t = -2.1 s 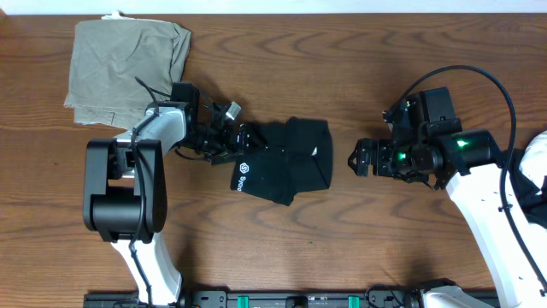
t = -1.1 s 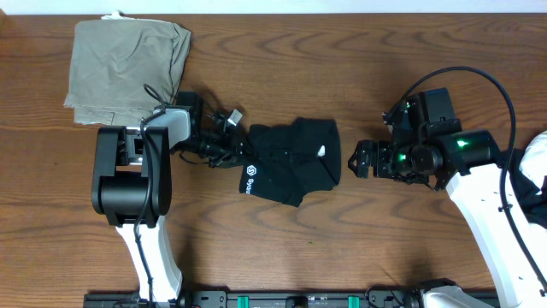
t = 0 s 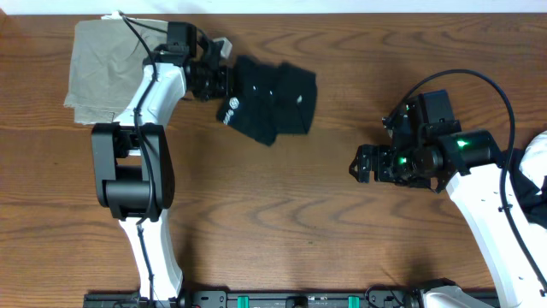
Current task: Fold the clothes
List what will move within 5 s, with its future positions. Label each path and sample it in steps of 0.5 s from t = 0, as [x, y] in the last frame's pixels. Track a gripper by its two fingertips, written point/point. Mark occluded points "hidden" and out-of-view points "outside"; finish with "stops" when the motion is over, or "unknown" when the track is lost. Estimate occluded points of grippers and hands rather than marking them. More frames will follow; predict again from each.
black polo shirt: [270, 98] [213, 56] [178, 36] [162, 32] [142, 36] [119, 42] [113, 49] [111, 52] [112, 52] [113, 50] [117, 49]
robot's left gripper: [236, 85]/[239, 84] [182, 47]/[185, 47] [153, 18]/[156, 17] [130, 19]/[133, 18] [91, 28]/[94, 26] [82, 44]/[85, 42] [73, 74]/[82, 58] [81, 91]/[89, 69] [83, 94]/[93, 70] [101, 91]/[106, 80] [113, 81]/[114, 80]
robot's right gripper: [352, 169]/[393, 175] [354, 179]/[395, 184] [355, 181]/[396, 187] stops

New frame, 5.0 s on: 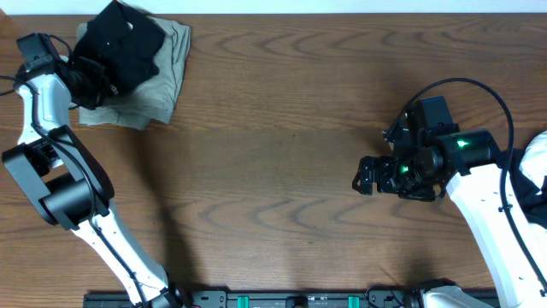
robot's left gripper: [113, 82]/[113, 80] [114, 73]/[114, 72] [129, 69]/[129, 68] [135, 74]/[135, 73] [150, 89]/[149, 52] [102, 58]/[111, 18] [106, 32]/[125, 10] [102, 67]/[131, 55] [83, 52]/[116, 41] [98, 71]/[127, 60] [128, 109]/[153, 100]

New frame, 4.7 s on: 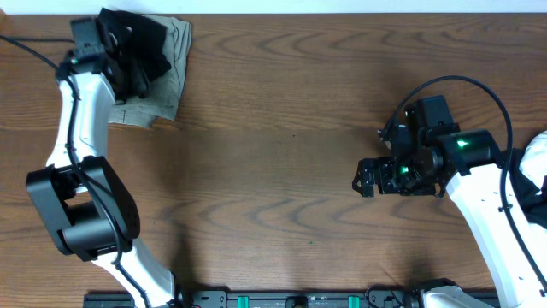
robot's left gripper: [115, 93]/[142, 83] [135, 110]/[145, 106] [111, 43]/[112, 42] [130, 74]/[131, 74] [125, 64]/[126, 64] [93, 47]/[94, 46] [96, 82]/[97, 81] [78, 28]/[82, 26] [113, 40]/[114, 39] [112, 45]/[123, 42] [77, 13]/[134, 7]

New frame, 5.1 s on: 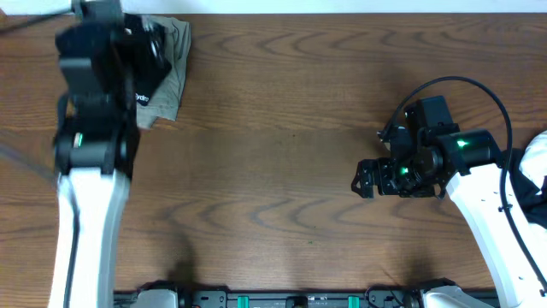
robot's left gripper: [86, 33]/[145, 28] [164, 135]/[216, 144] [183, 182]/[228, 186] [187, 184]/[231, 186] stops
robot's right gripper: [354, 186]/[395, 187] [351, 184]/[392, 188] [350, 175]/[390, 180] [350, 177]/[390, 182] [384, 176]/[432, 182] [409, 191]/[460, 198] [411, 194]/[466, 195] [432, 182]/[489, 187] [404, 167]/[454, 164] [399, 166]/[448, 161] [395, 172]/[442, 168]

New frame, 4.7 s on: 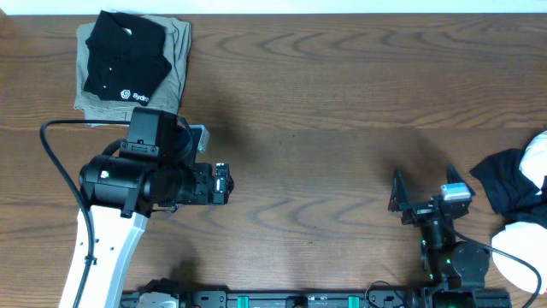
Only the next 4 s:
robot's left gripper: [188, 184]/[231, 186] [188, 184]/[231, 186] [188, 184]/[231, 186] [188, 171]/[231, 175] [192, 151]/[234, 165] [178, 163]/[220, 174] [160, 168]/[205, 174] [148, 172]/[193, 173] [148, 172]/[193, 173]

